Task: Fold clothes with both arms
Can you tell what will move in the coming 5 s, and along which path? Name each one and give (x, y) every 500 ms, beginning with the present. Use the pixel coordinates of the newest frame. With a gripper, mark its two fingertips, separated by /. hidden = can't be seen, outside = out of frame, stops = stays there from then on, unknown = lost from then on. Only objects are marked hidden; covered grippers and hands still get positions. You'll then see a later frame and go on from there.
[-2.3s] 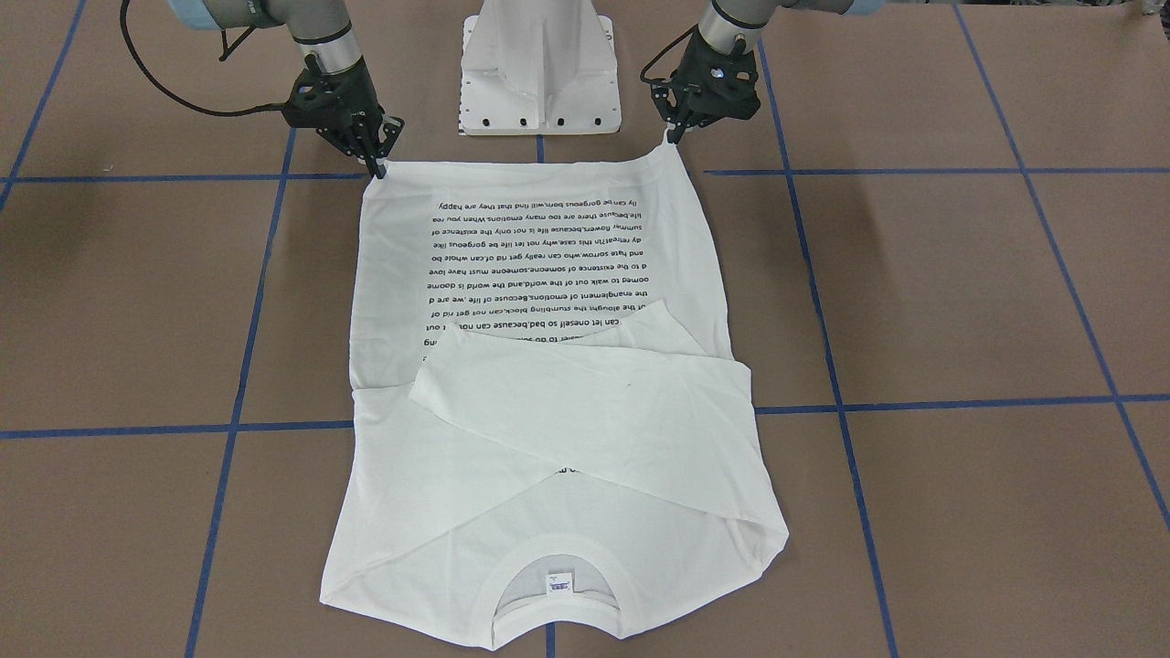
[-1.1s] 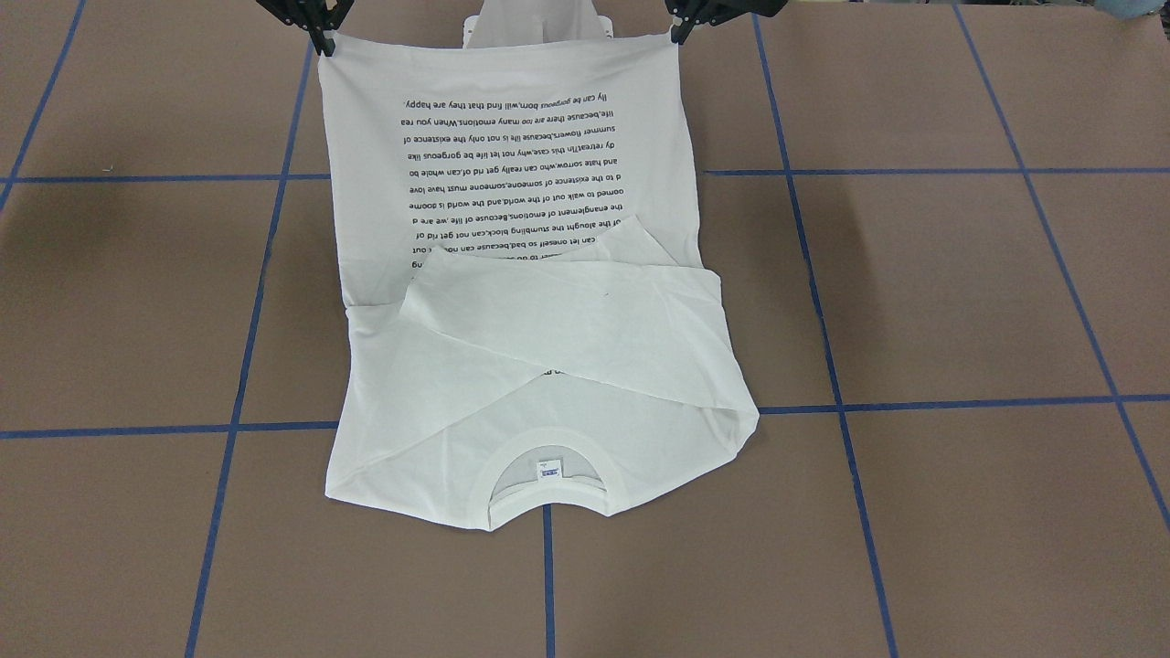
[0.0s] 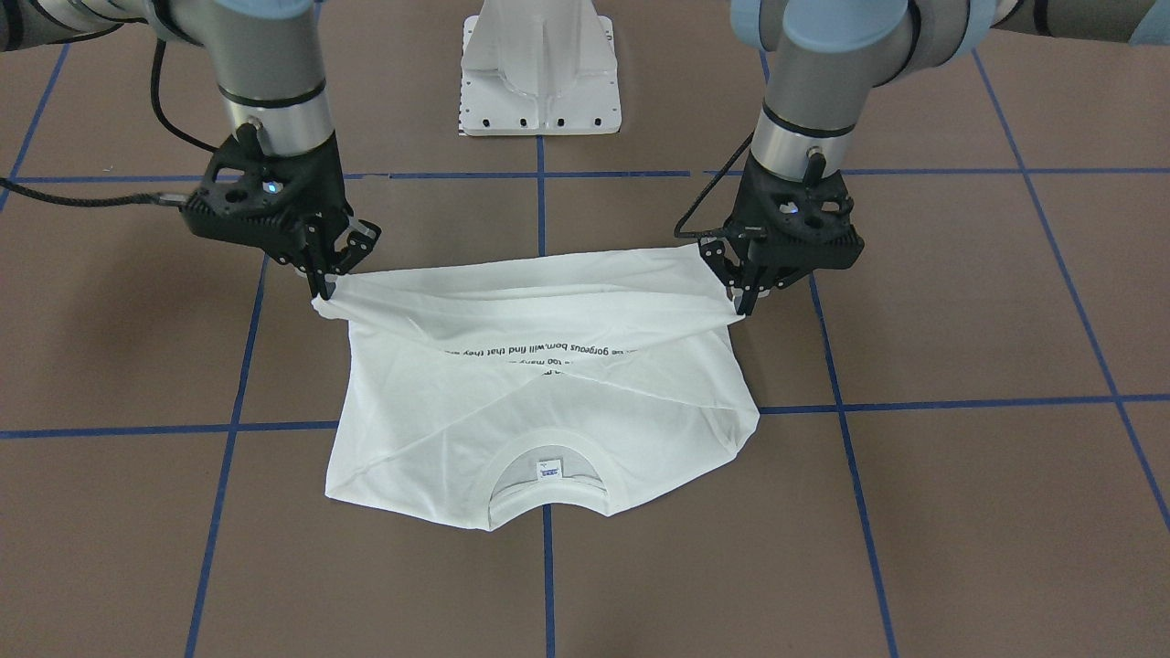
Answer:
white T-shirt: (541, 380) (542, 386) (543, 391) (543, 391) (543, 391) (543, 391) (543, 391) (543, 391) (552, 391) (574, 402) (611, 426)
robot's left gripper: (743, 305)/(743, 305) (752, 401)/(752, 401) (759, 429)/(758, 429) (756, 427)/(753, 426) (782, 378)/(721, 364) (765, 310)/(705, 294) (737, 284)/(684, 269) (704, 274)/(688, 270) (703, 272)/(702, 272) (771, 311)/(770, 311) (842, 377)/(840, 377)
robot's right gripper: (322, 287)/(319, 286) (334, 384)/(332, 383) (326, 410)/(324, 410) (334, 419)/(312, 416) (332, 422)/(256, 415) (324, 420)/(243, 416) stops

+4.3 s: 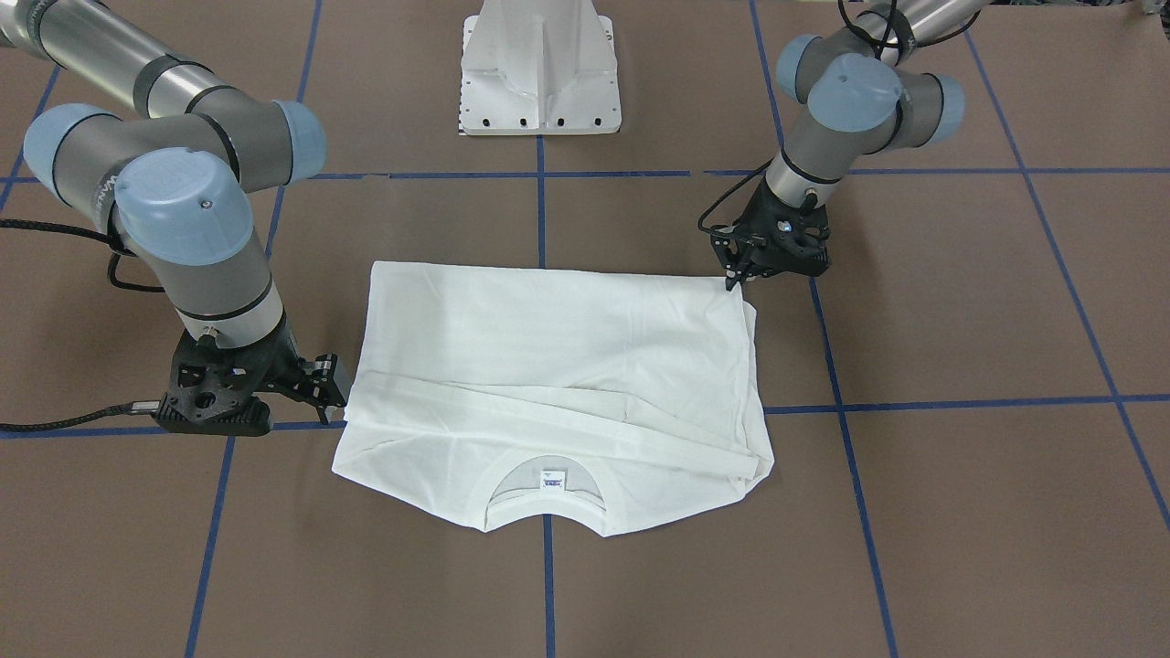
white T-shirt: (558, 391) (594, 415) (631, 439) (668, 464) (677, 468) (685, 471) stops
robot's left gripper: (732, 289)/(731, 289) (817, 341)/(815, 341) (858, 422)/(857, 422) (882, 513)/(880, 512) (925, 551)/(900, 544) (961, 537)/(881, 512) stops
robot's right gripper: (324, 418)/(242, 414) (326, 417)/(244, 413) (329, 416)/(248, 412) (334, 415)/(252, 411) (363, 406)/(283, 400) (454, 401)/(383, 385) (502, 396)/(445, 367) (522, 381)/(477, 349) (528, 374)/(489, 345) stops

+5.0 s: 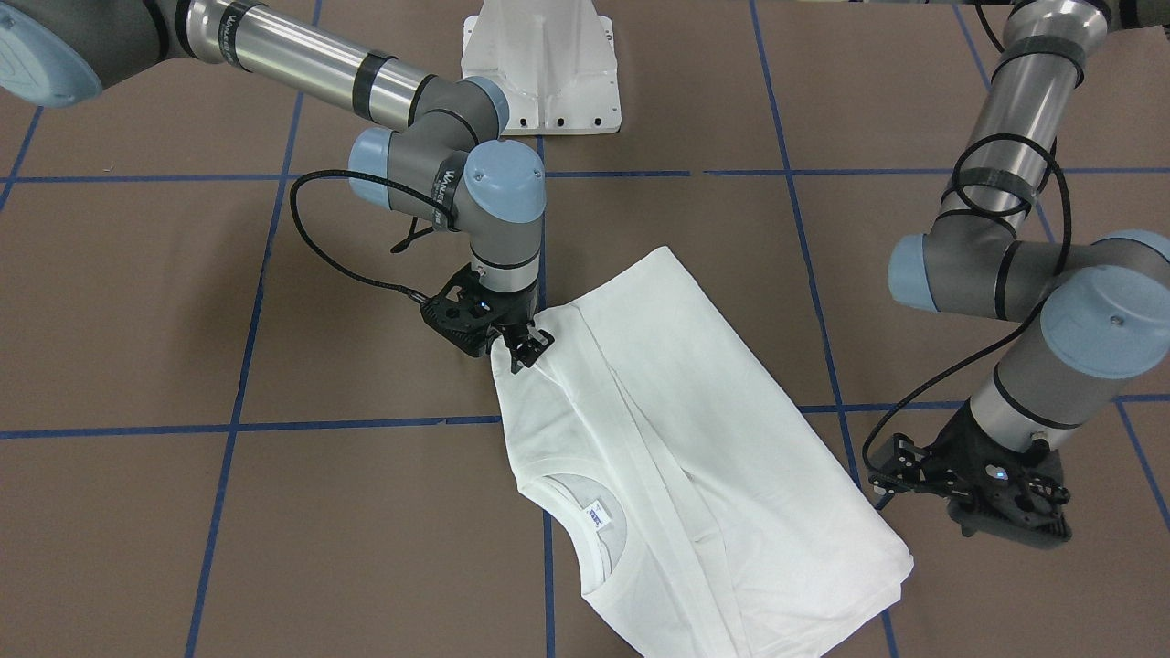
white T-shirt: (693, 475) (678, 466) (663, 458) (634, 431) (596, 393) stops
robot's left gripper: (961, 529)/(880, 504) (961, 527)/(880, 502) (961, 526)/(880, 501) (959, 523)/(878, 497) (957, 519)/(876, 492) (953, 514)/(873, 487) (945, 500)/(868, 471) (942, 496)/(865, 467) (941, 495)/(865, 465) (946, 492)/(870, 462) (985, 490)/(910, 455)
robot's right gripper: (522, 373)/(486, 347) (504, 363)/(502, 361) (478, 314)/(476, 313) (478, 230)/(476, 229) (480, 210)/(464, 202) (481, 228)/(421, 208) (495, 295)/(428, 276) (524, 357)/(456, 338) (539, 389)/(471, 371) (561, 414)/(493, 398) (602, 427)/(535, 416)

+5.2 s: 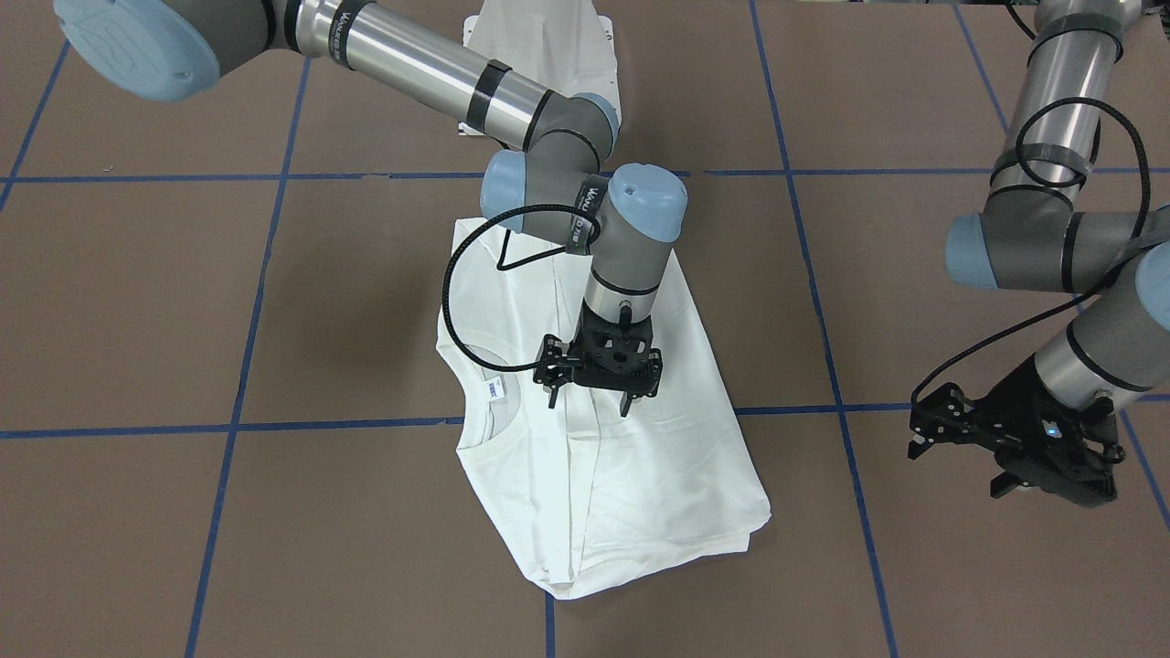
robot's right gripper: (617, 416)/(551, 408) (608, 400)/(545, 397) (600, 407)/(537, 405) (599, 401)/(537, 399) (589, 394)/(528, 393) (569, 388)/(510, 388) (516, 390)/(455, 393) (481, 409)/(417, 415) (439, 416)/(370, 425) (455, 410)/(384, 419) (546, 375)/(476, 374)

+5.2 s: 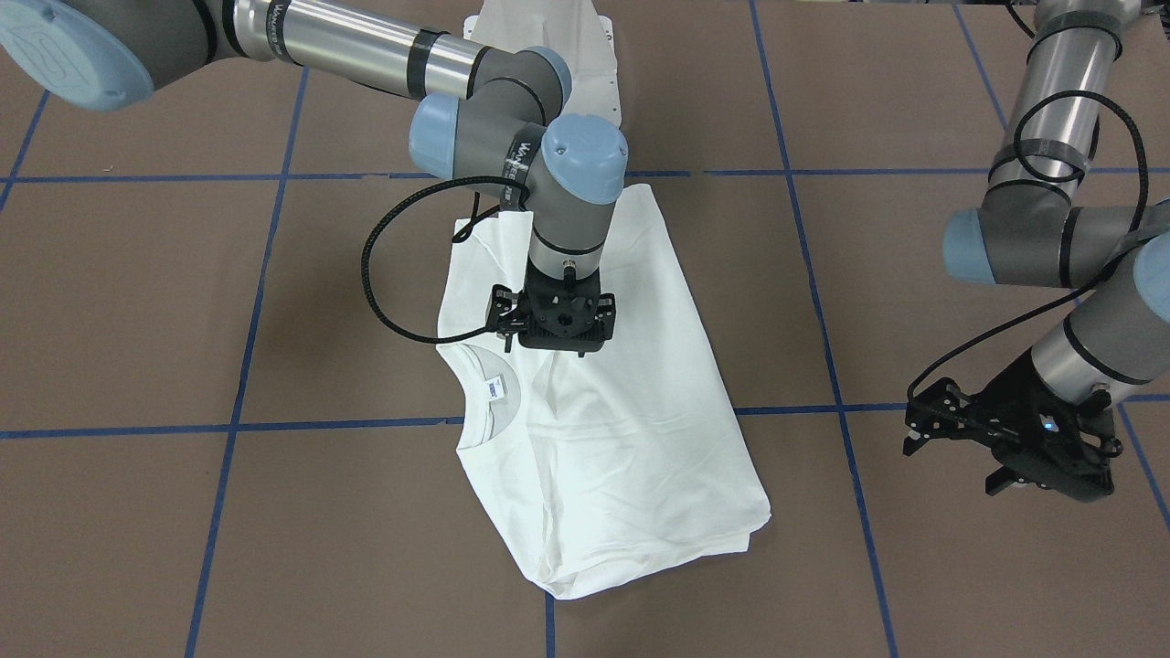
white T-shirt: (596, 393) (596, 393) (596, 393) (596, 393) (572, 393) stops
robot's right gripper: (575, 355)/(508, 351) (586, 335)/(530, 329) (548, 337)/(540, 336) (502, 347)/(501, 347) (435, 344)/(430, 344) (468, 319)/(412, 320) (506, 287)/(442, 284) (528, 266)/(467, 263) (523, 269)/(464, 265) (532, 267)/(473, 264) (543, 277)/(491, 274)

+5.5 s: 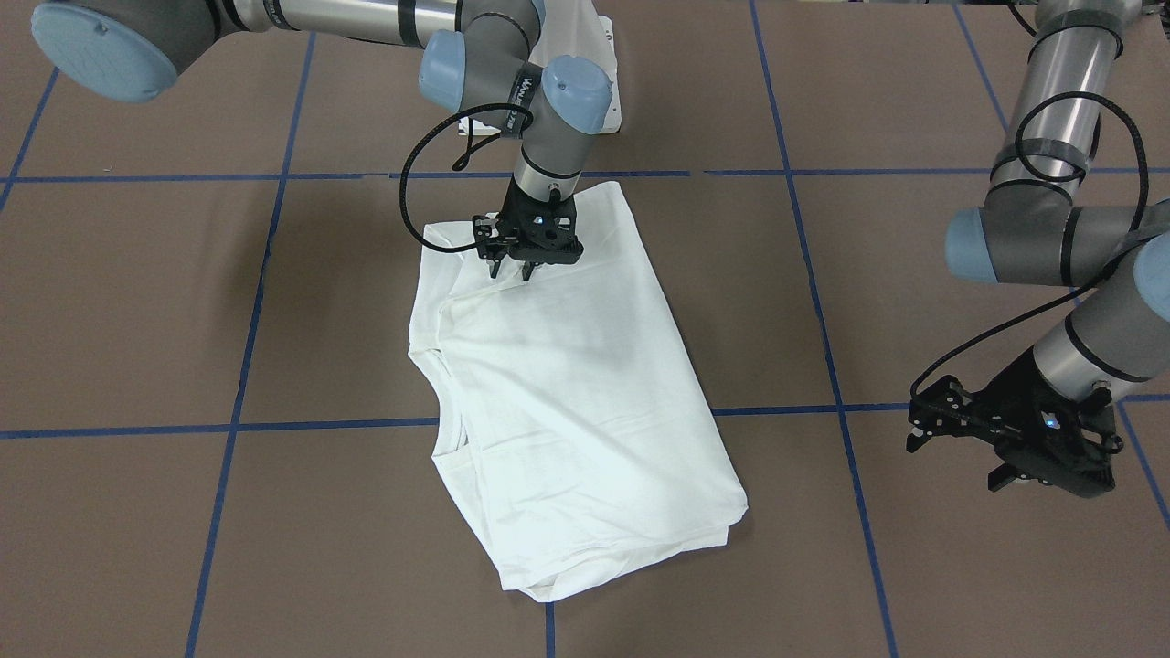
robot's left gripper: (987, 483)/(912, 447) (987, 483)/(912, 448) (986, 483)/(911, 448) (987, 483)/(911, 447) (985, 475)/(909, 440) (957, 432)/(884, 403) (887, 372)/(821, 346) (796, 311)/(736, 294) (711, 241)/(655, 238) (658, 199)/(607, 204) (638, 193)/(594, 200)
robot's right gripper: (524, 277)/(493, 275) (501, 267)/(497, 267) (449, 250)/(447, 250) (430, 249)/(412, 247) (452, 238)/(386, 232) (443, 244)/(373, 241) (415, 252)/(344, 256) (400, 254)/(329, 261) stops

